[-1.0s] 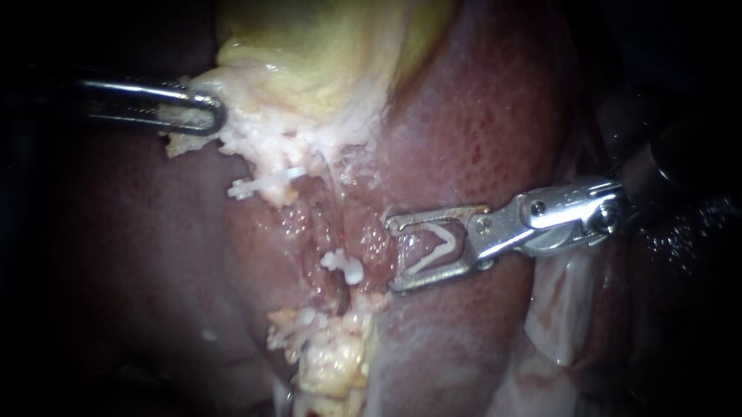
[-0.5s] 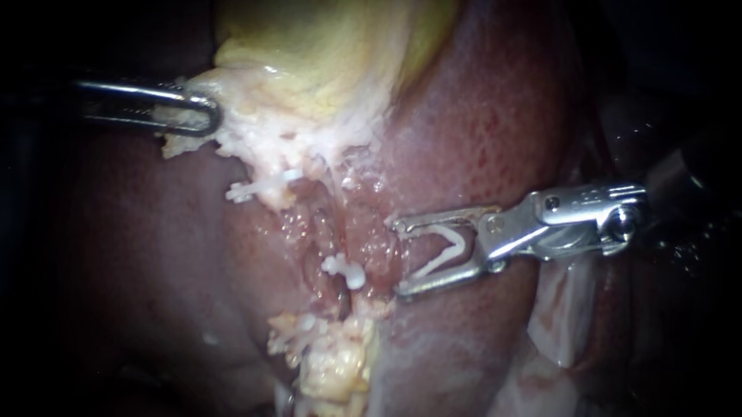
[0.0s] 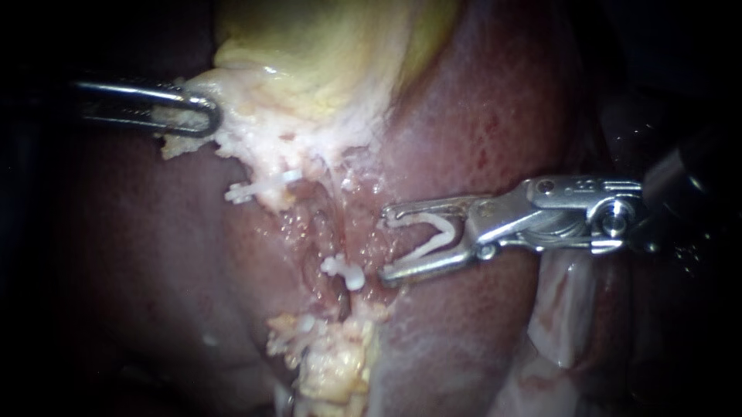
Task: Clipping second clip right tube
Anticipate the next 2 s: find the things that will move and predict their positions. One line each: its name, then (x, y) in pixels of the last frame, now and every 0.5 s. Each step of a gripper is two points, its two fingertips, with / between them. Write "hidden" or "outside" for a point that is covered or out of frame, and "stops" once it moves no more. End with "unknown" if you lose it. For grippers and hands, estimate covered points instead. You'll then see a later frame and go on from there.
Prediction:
white surgical clip: (423, 239) (392, 236) (360, 242) (349, 258) (348, 270)
right gripper: (384, 213)/(384, 278) (352, 213)/(349, 279) (323, 219)/(318, 279) (312, 238)/(306, 296) (309, 252)/(304, 306)

